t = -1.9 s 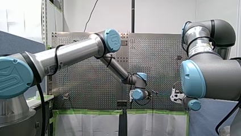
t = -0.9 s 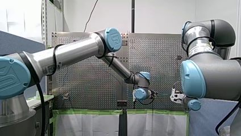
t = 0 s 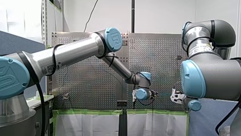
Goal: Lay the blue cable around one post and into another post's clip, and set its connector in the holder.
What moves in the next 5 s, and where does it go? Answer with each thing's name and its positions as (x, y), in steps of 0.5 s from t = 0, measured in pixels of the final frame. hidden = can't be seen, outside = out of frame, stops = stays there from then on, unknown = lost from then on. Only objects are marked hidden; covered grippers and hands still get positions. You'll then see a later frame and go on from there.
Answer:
robot's left gripper: (152, 95) (149, 90) (147, 83) (141, 80) (138, 75) (135, 71) (130, 66) (126, 60) (121, 56) (115, 55) (112, 65)

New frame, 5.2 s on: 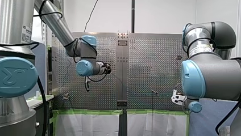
blue cable: (111, 73) (111, 72) (112, 70) (113, 69) (114, 68) (114, 68) (113, 69) (113, 69) (112, 71) (114, 68) (114, 67)
robot's right gripper: (179, 97) (182, 96) (180, 86) (177, 76) (172, 65) (170, 60) (170, 55) (176, 59) (176, 62) (178, 55) (183, 54)

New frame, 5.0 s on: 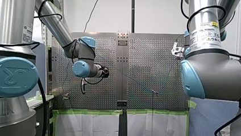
robot's right gripper: (183, 54) (185, 57) (184, 58) (183, 56) (181, 60) (181, 59) (180, 58) (181, 58) (180, 57) stops

